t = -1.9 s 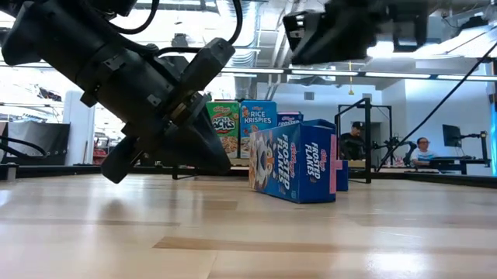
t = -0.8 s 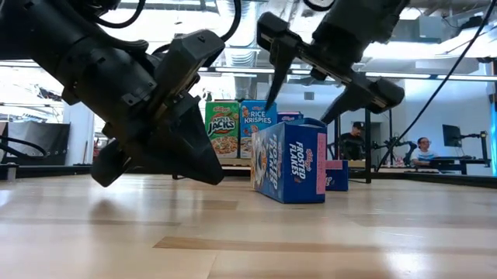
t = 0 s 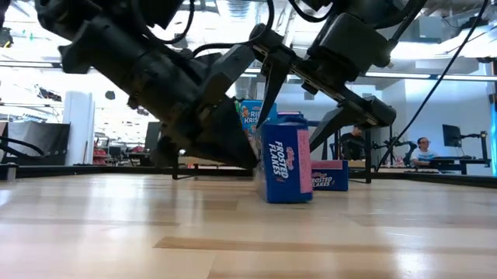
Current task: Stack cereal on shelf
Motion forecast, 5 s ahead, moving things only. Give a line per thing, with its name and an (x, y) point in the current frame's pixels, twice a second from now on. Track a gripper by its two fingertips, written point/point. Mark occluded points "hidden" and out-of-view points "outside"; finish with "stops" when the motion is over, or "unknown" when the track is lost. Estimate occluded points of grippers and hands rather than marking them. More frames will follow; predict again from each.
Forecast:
blue Frosted Flakes box: (283, 160) (280, 159) (283, 161) (283, 163) (285, 163) (286, 163) (286, 163) (291, 163) (296, 163) stops
robot's left gripper: (258, 163)/(258, 163) (269, 167)/(269, 167) (253, 149)/(253, 149) (186, 130)/(186, 130) (143, 119)/(143, 119) (137, 112)/(137, 112) (143, 111)/(143, 111) stops
robot's right gripper: (304, 159)/(259, 131) (306, 160)/(262, 133) (304, 153)/(261, 127) (298, 108)/(253, 95) (274, 118)/(231, 106) (295, 130)/(247, 120) (293, 123)/(245, 114) (286, 151)/(241, 138) (285, 147)/(246, 139) (284, 146)/(255, 143) (277, 146)/(262, 145)

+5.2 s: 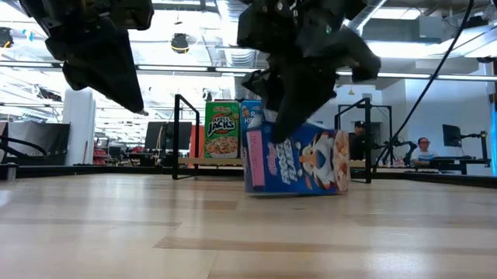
blue Frosted Flakes box: (296, 158) (276, 88) (293, 88) (303, 102) (305, 87) (311, 54) (308, 42) (306, 35) (305, 31) (304, 28) (302, 27)
robot's left gripper: (142, 108)/(142, 108) (147, 104)/(147, 104) (158, 102)/(158, 102) (162, 102)/(162, 102) (224, 20)/(224, 19) (239, 26)/(250, 9) (263, 44)/(272, 25) (271, 50)/(275, 29) (277, 41)/(280, 18) (283, 36)/(286, 11) (287, 32)/(291, 9)
robot's right gripper: (276, 140)/(264, 140) (253, 16)/(253, 25) (291, 59)/(295, 64) (302, 80)/(305, 86) (305, 63)/(306, 71) (314, 31)/(314, 39) (311, 22)/(311, 31) (311, 12)/(311, 21) (311, 11)/(311, 20) (309, 3)/(308, 13) outside/(306, 7)

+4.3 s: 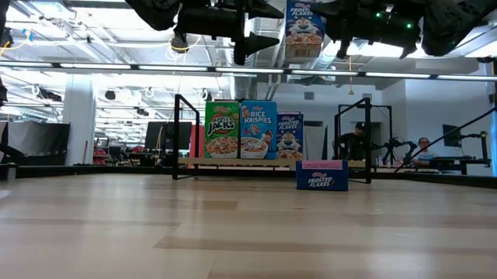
blue Frosted Flakes box: (304, 29) (303, 28) (302, 26) (299, 32) (294, 55) (293, 63) (291, 66) (291, 68) stops
robot's left gripper: (280, 38)/(283, 14) (286, 31)/(290, 4) (288, 28)/(290, 15) (286, 35)/(288, 24) (280, 61)/(284, 51) (279, 67)/(283, 58) (278, 68)/(282, 59) (278, 70)/(281, 63) stops
robot's right gripper: (310, 7)/(309, 17) outside/(307, 9) outside/(306, 8) (312, 1)/(309, 20) (320, 28)/(317, 43) (307, 21)/(301, 33) (300, 47)/(293, 56) (301, 39)/(291, 52) (300, 41)/(289, 55) (299, 46)/(292, 57) (298, 48)/(293, 55)

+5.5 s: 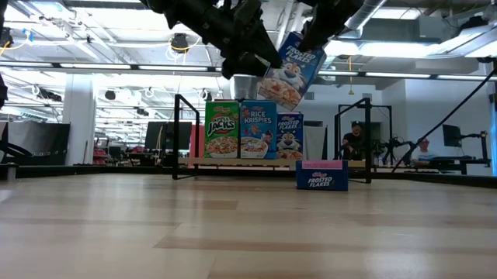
blue Frosted Flakes box: (293, 71) (308, 87) (312, 114) (305, 124) (301, 130) (299, 131) (296, 133) stops
robot's left gripper: (275, 75)/(281, 64) (244, 61)/(252, 44) (236, 63)/(244, 48) (235, 64)/(243, 49) (235, 65)/(243, 51) (235, 65)/(243, 51) (235, 65)/(243, 51) (235, 65)/(243, 51) (235, 65)/(243, 51) outside outside
robot's right gripper: (298, 50)/(295, 55) (312, 70)/(308, 72) (312, 96)/(309, 96) (303, 107)/(300, 106) (300, 113)/(297, 112) (298, 115)/(295, 114) (296, 114)/(291, 113) (297, 114)/(292, 112) (296, 86)/(292, 86) outside/(325, 4) (355, 22)/(352, 32)

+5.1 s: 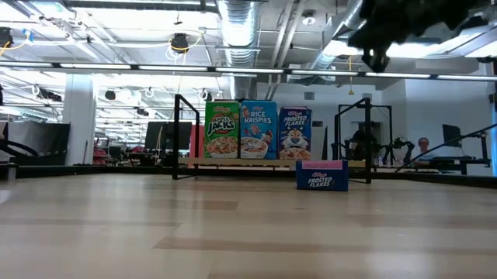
blue Frosted Flakes box: (322, 175) (322, 175) (319, 175) (314, 176) (314, 174) (312, 167) (294, 174) (290, 176) stops
robot's left gripper: outside outside outside outside (223, 3)/outside (222, 16)/outside (230, 80)/(253, 60) (244, 57)/(267, 34) (249, 60)/(271, 36) (247, 64)/(268, 40) (245, 90)/(268, 68)
robot's right gripper: (347, 41)/(345, 48) (345, 123)/(345, 123) (340, 165)/(340, 165) (315, 123)/(315, 124) (329, 148)/(329, 148) (351, 166)/(351, 166) (344, 156)/(344, 156) (324, 132)/(324, 132) (323, 134)/(323, 134) (319, 159)/(320, 159) (333, 183)/(333, 183)

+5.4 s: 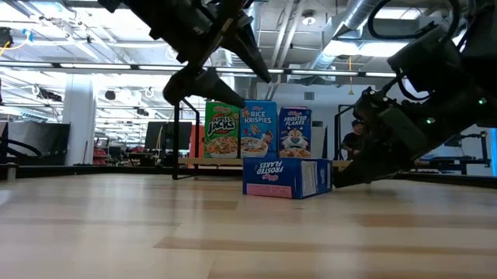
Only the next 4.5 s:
blue Frosted Flakes box: (287, 177) (290, 177) (284, 176) (277, 176) (269, 176) (265, 176) (260, 175) stops
robot's left gripper: (250, 103)/(271, 79) (266, 154)/(268, 152) (256, 165)/(256, 165) (242, 165)/(242, 165) (227, 170)/(227, 170) (220, 122)/(220, 122) (213, 144)/(213, 144) (218, 160)/(218, 160) (199, 171)/(199, 171) (222, 153)/(222, 153)
robot's right gripper: (334, 184)/(334, 184) (334, 177)/(334, 177) (330, 140)/(330, 141) (330, 127)/(329, 129) (316, 119)/(311, 121) (315, 121)/(310, 122) (315, 123)/(310, 124) (317, 127)/(312, 128) stops

